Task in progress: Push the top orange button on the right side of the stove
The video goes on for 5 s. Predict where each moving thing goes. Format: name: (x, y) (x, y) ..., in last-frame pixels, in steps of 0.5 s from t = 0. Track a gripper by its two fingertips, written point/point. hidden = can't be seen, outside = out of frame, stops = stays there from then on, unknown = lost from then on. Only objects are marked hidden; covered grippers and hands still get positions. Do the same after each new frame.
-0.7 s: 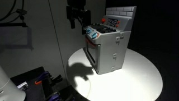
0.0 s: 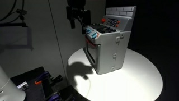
black gripper: (73, 28)/(84, 34) (80, 25)/(91, 30) (87, 22)/(97, 26) (95, 20)/(105, 22) (102, 19)/(111, 20) (103, 20)/(112, 20) (105, 21)/(113, 22) (108, 21)/(117, 23) (112, 22)/(120, 23) (115, 22)/(123, 23) (116, 22)/(124, 23)

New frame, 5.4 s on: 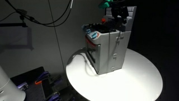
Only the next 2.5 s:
black gripper: (117, 22)/(125, 23) (117, 22)/(126, 24) (114, 21)/(123, 22) (110, 20)/(119, 21) (101, 17)/(110, 18) (91, 15)/(100, 14)

